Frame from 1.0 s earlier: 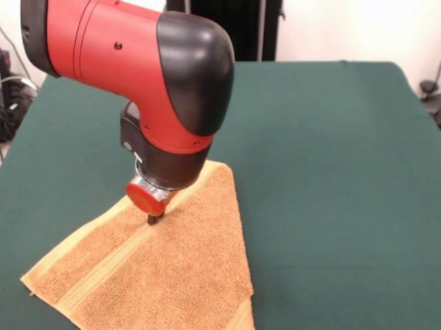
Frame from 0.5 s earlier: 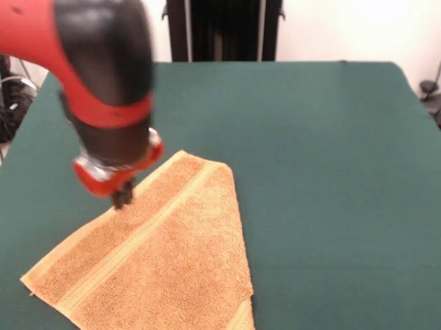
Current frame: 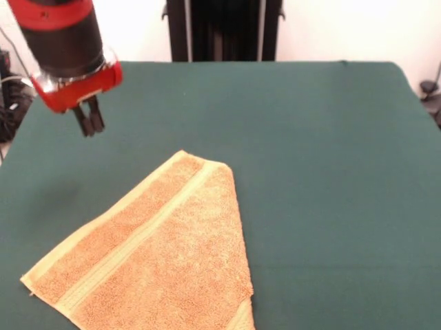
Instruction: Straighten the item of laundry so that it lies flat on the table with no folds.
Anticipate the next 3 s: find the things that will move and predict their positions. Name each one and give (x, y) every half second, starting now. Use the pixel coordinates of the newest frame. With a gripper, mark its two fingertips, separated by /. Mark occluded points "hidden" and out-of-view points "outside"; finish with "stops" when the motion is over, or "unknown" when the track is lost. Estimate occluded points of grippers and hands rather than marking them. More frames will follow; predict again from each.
robot gripper: (88, 135)/(100, 131) (103, 131)/(114, 127) (131, 174)/(142, 168) (156, 216)/(165, 210) (153, 220)/(163, 215) (150, 217)/(160, 212) (143, 208)/(154, 204)

